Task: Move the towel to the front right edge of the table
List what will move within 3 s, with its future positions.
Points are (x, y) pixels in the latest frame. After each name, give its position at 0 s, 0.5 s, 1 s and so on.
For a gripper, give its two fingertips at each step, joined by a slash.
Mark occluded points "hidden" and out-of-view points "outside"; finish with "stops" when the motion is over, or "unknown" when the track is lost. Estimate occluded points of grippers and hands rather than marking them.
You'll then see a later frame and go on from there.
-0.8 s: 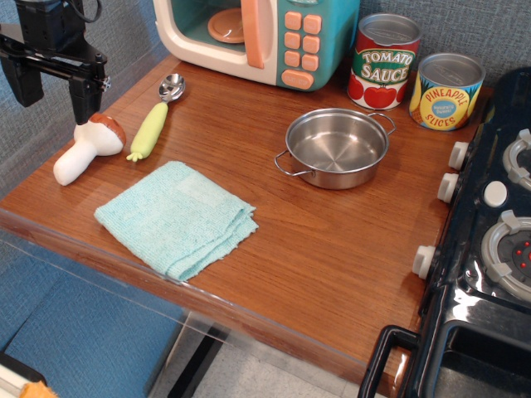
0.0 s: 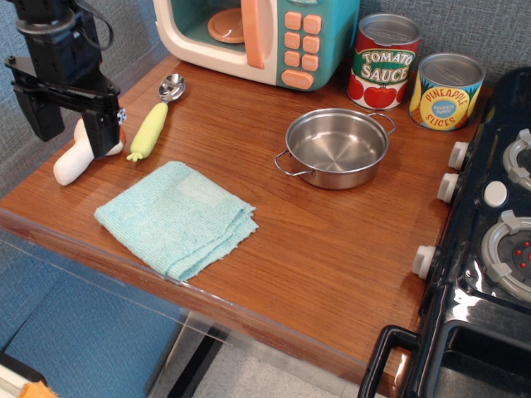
light blue towel: (177, 220) (177, 220) (178, 222) (191, 229) (280, 278) (296, 283) (305, 287)
black robot gripper: (51, 137)/(105, 154) (83, 183)/(134, 204) (119, 216)/(167, 240) (138, 231)/(188, 254) (222, 274)/(278, 308) (239, 252)/(300, 285) (250, 239)/(313, 270)

